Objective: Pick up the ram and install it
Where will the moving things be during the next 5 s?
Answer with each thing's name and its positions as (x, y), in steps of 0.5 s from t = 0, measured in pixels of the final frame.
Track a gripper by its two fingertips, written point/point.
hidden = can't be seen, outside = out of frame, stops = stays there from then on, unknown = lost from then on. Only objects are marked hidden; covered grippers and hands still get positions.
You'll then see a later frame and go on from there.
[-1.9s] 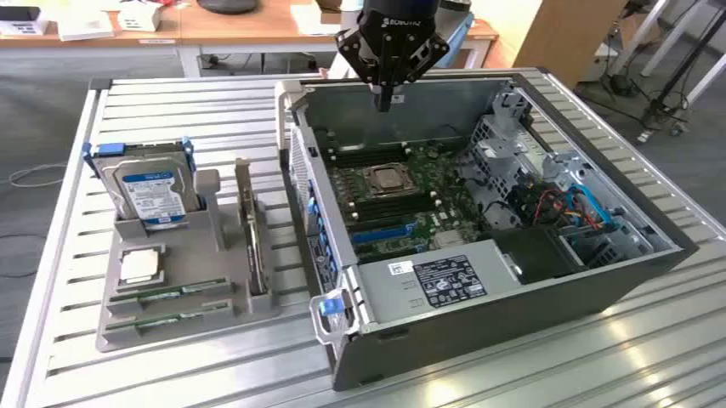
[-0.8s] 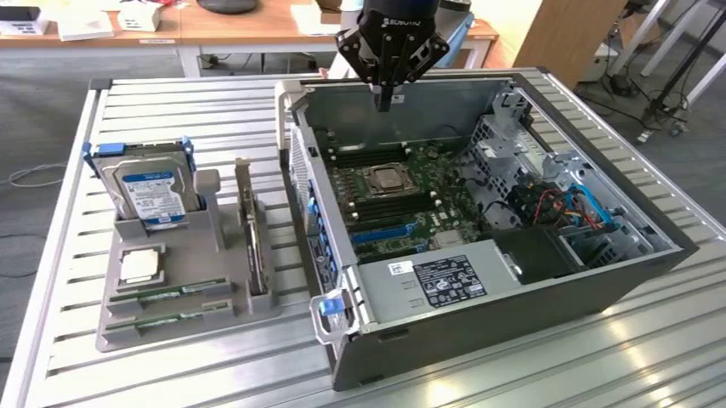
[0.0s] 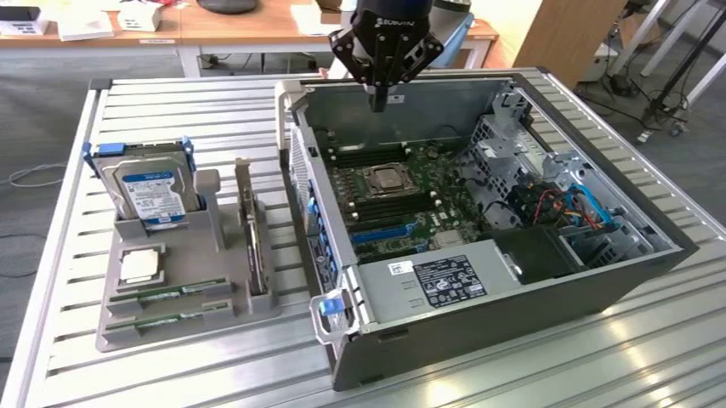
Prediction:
gripper: (376, 107)/(375, 107) (369, 108)/(369, 108) (362, 109)/(361, 109) (355, 109)/(354, 109) (348, 110)/(347, 110) (339, 110)/(339, 110) (330, 111)/(330, 111) (320, 112)/(320, 112) (310, 113)/(309, 113) (299, 114)/(298, 114) (288, 114)/(287, 114)

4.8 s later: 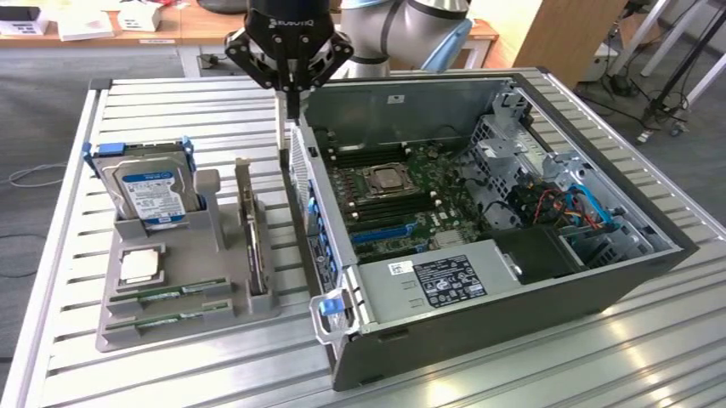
gripper: (292, 114)/(292, 114) (281, 115)/(280, 115) (268, 116)/(268, 116) (255, 117)/(255, 117) (243, 118)/(242, 118) (230, 119)/(230, 119) (219, 120)/(219, 120) (208, 121)/(207, 121) (197, 122)/(197, 122) (185, 123)/(185, 123) (175, 124)/(174, 124)

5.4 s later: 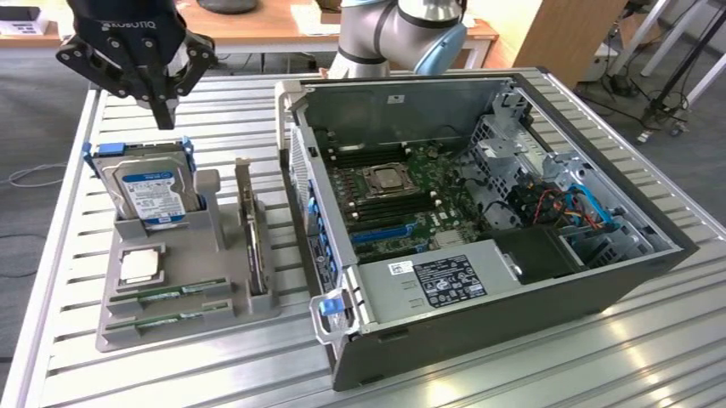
gripper: (168, 125)/(168, 125) (168, 125)/(167, 125) (167, 127)/(167, 127) (167, 133)/(166, 133) (166, 139)/(165, 139) (165, 146)/(165, 146) (165, 151)/(164, 151) stops

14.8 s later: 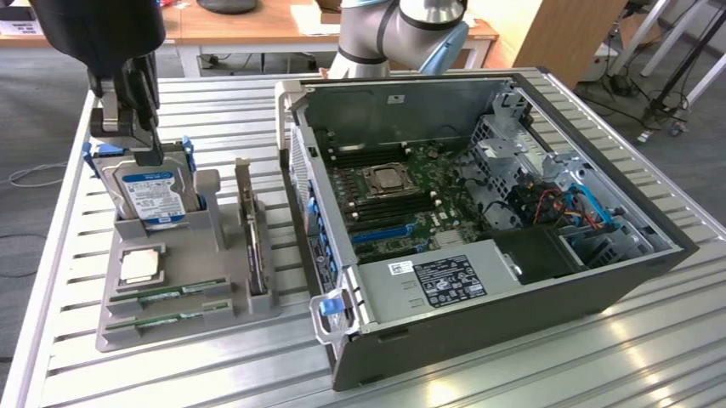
gripper: (151, 161)/(151, 162) (151, 161)/(151, 162) (152, 159)/(151, 164) (153, 154)/(150, 169) (153, 154)/(150, 169) (152, 156)/(150, 171) (152, 160)/(149, 174) (152, 164)/(149, 179) (151, 169)/(149, 184) (151, 174)/(148, 190) (150, 180)/(147, 196)

